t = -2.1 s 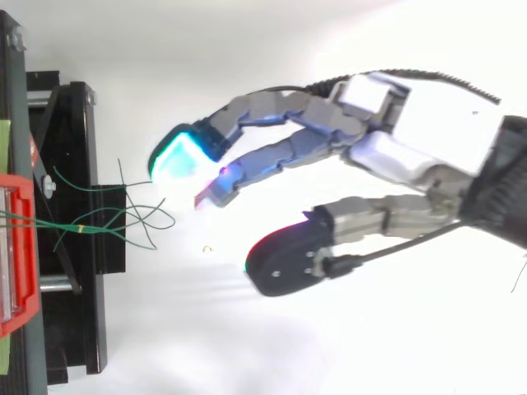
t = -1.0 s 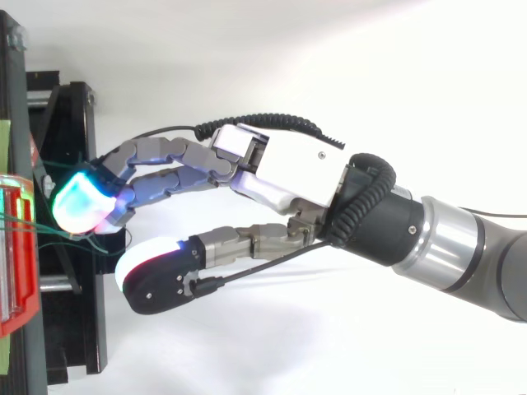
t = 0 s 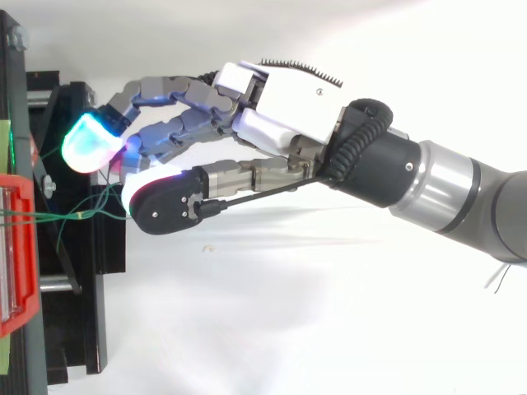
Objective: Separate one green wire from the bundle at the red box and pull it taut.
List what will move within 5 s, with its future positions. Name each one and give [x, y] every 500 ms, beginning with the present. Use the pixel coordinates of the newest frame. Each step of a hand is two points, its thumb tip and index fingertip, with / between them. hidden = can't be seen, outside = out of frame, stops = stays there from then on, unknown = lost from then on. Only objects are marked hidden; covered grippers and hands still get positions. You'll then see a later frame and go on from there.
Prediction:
green wire bundle: [76, 211] [76, 217] [76, 223] [93, 221] [96, 234] [123, 254] [134, 261] [130, 263] [126, 276] stops
robot hand: [124, 203]/[74, 168] [124, 205]/[71, 171] [124, 207]/[67, 174] [119, 242]/[66, 209] [122, 271]/[69, 239] [140, 307]/[83, 269] [137, 315]/[89, 273] [119, 322]/[94, 283] [101, 338]/[96, 304] [88, 329]/[92, 309] [80, 326]/[92, 313]

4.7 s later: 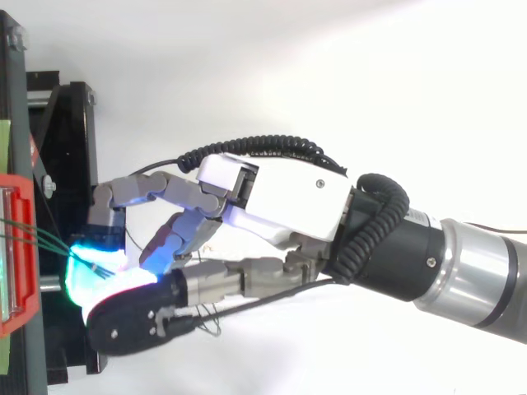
green wire bundle: [122, 275] [124, 276] [119, 278] [119, 249] [120, 232] [126, 227] [132, 231] [135, 231] [138, 225] [142, 220] [145, 215]
robot hand: [85, 319]/[90, 306] [77, 331]/[93, 318] [63, 318]/[85, 323] [64, 281]/[88, 291] [69, 267]/[91, 274] [71, 264]/[96, 269] [73, 272]/[97, 272] [75, 275]/[100, 273] [77, 267]/[107, 271] [80, 257]/[114, 267] [83, 248]/[121, 264]

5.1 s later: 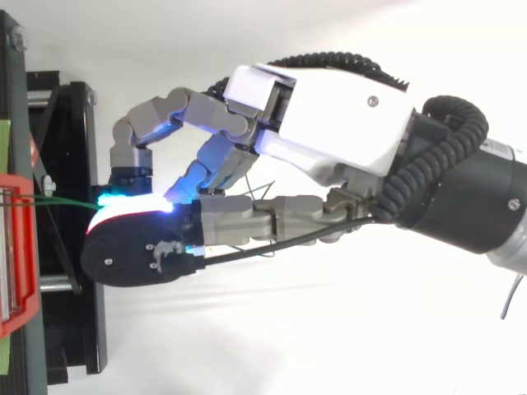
green wire bundle: [146, 214] [148, 216] [150, 216] [150, 211] [151, 210] [152, 209] [151, 207] [152, 203] [154, 205] [151, 208] [149, 215]
robot hand: [84, 246]/[123, 263] [83, 256]/[120, 263] [84, 256]/[123, 267] [82, 241]/[122, 257] [90, 250]/[121, 252] [105, 275]/[122, 251] [100, 260]/[123, 252] [84, 228]/[125, 255] [88, 249]/[124, 256] [86, 248]/[121, 257] [85, 250]/[118, 260]

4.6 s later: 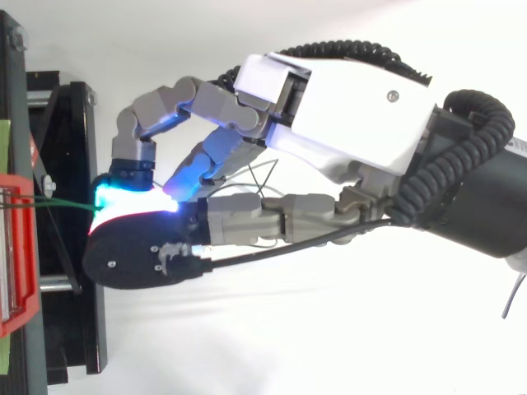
green wire bundle: [151, 209] [149, 216] [147, 223] [147, 227] stops
robot hand: [86, 248]/[121, 258] [85, 250]/[117, 260] [84, 253]/[113, 263] [84, 257]/[112, 266] [84, 260]/[113, 268] [87, 267]/[114, 270] [95, 288]/[114, 271] [104, 308]/[114, 272] [91, 277]/[118, 271] [94, 283]/[116, 271] [85, 264]/[117, 270]

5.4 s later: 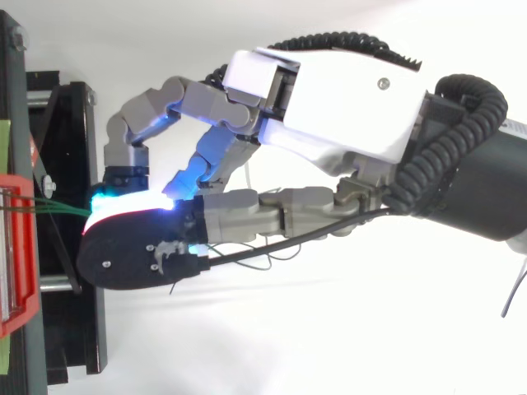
green wire bundle: [152, 228] [153, 240] [154, 253] [154, 262] [152, 265] [157, 262] [165, 255] [161, 250] [156, 245] [157, 247] [151, 250]
robot hand: [81, 246]/[119, 265] [84, 259]/[119, 268] [87, 271]/[119, 271] [90, 281]/[116, 276] [92, 284]/[111, 282] [92, 287]/[113, 285] [94, 296]/[116, 291] [98, 310]/[117, 296] [103, 324]/[118, 301] [108, 335]/[115, 305] [100, 306]/[121, 297]

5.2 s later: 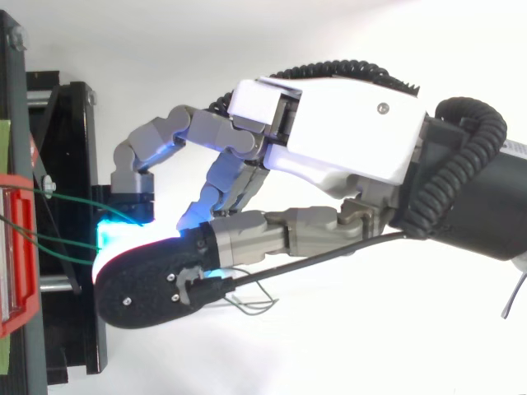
green wire bundle: [147, 253] [146, 249] [144, 246] [142, 239] [151, 235] [149, 237] [150, 241] [149, 239] [148, 235] [149, 237] [148, 243]
robot hand: [93, 282]/[126, 290] [102, 304]/[128, 292] [95, 284]/[125, 294] [91, 270]/[120, 286] [115, 314]/[125, 288] [105, 294]/[133, 292] [118, 308]/[133, 292] [115, 304]/[132, 291] [100, 281]/[131, 289] [96, 269]/[130, 286] [90, 256]/[129, 284]

